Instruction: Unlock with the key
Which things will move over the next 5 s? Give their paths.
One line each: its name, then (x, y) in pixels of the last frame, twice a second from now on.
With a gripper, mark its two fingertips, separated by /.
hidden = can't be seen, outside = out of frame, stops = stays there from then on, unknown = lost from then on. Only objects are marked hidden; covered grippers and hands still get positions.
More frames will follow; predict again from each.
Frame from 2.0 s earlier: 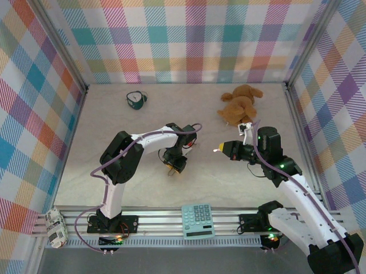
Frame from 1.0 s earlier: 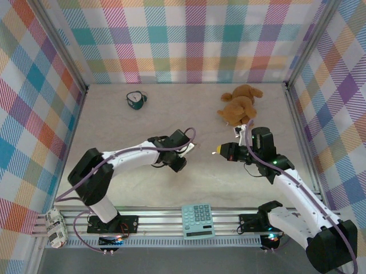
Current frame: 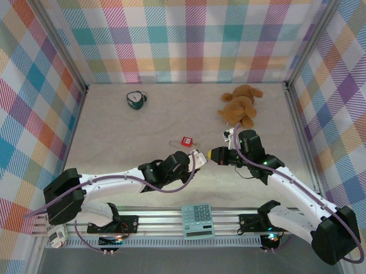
robot's right gripper: (209, 154)/(209, 154) (208, 153)/(209, 153) (206, 154)/(206, 154) (204, 154)/(204, 154) (204, 154)/(204, 154) (203, 154)/(203, 154) (202, 156)/(202, 156) (200, 157)/(201, 157) (198, 158)/(198, 158) stops

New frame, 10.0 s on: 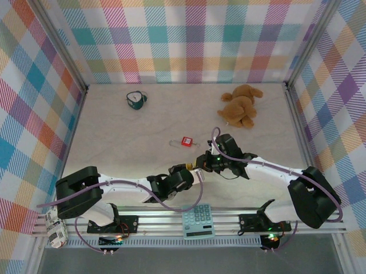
robot's left gripper: (187, 167)/(188, 170) (193, 166)/(193, 167) (190, 159)/(196, 173) (179, 154)/(190, 172) (186, 157)/(195, 174) (190, 163)/(196, 175) (190, 167)/(193, 174) (189, 166)/(191, 172) (186, 166)/(188, 172) stops

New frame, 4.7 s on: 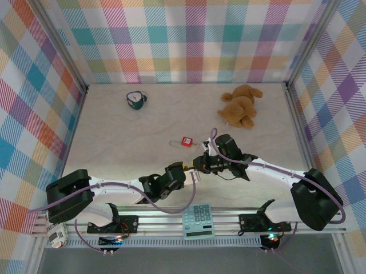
robot's left gripper: (184, 165)/(186, 170) (189, 165)/(191, 170) (189, 168)/(191, 173) (187, 173)/(189, 178) (189, 168)/(191, 173) (187, 164)/(189, 169) (188, 164)/(191, 169) (188, 164)/(191, 169) (190, 165)/(193, 170) (190, 166)/(193, 171) (186, 159)/(193, 172)
robot's right gripper: (190, 167)/(190, 168) (194, 163)/(197, 164) (198, 162)/(203, 163) (197, 165)/(203, 165) (202, 161)/(209, 162) (200, 166)/(207, 166) (194, 168)/(199, 167) (193, 168)/(197, 167) (191, 166)/(196, 165) (189, 165)/(192, 165) (191, 164)/(193, 164)

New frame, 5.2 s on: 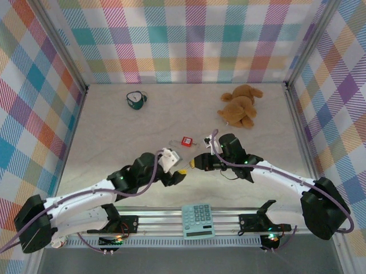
brass padlock: (188, 166) (187, 164) (176, 155) (172, 154) (173, 157) (175, 160) (176, 163) stops
robot's left gripper: (176, 158)/(185, 170) (172, 159)/(177, 163) (148, 146)/(154, 147) (141, 148)/(147, 148) (144, 148)/(149, 149) (145, 148)/(150, 148) (142, 147)/(153, 149) (130, 139)/(153, 140) (140, 130)/(163, 137) (122, 137)/(143, 140) (115, 143)/(134, 141)
robot's right gripper: (192, 163)/(194, 162) (190, 161)/(192, 161) (179, 151)/(181, 152) (175, 150)/(177, 151) (177, 156)/(179, 157) (179, 160)/(181, 161) (184, 158)/(191, 160) (195, 139)/(212, 138) (204, 129)/(225, 120) (219, 138)/(238, 128) (230, 137)/(249, 130)

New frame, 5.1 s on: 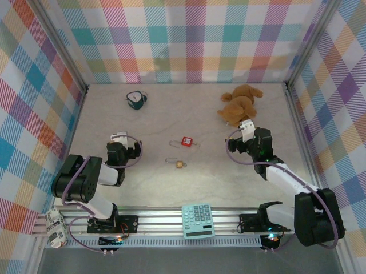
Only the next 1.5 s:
robot's left gripper: (117, 141)/(136, 141) (119, 134)/(138, 134) stops
robot's right gripper: (229, 137)/(248, 130) (236, 137)/(254, 133) (240, 131)/(259, 130) (240, 132)/(259, 131)

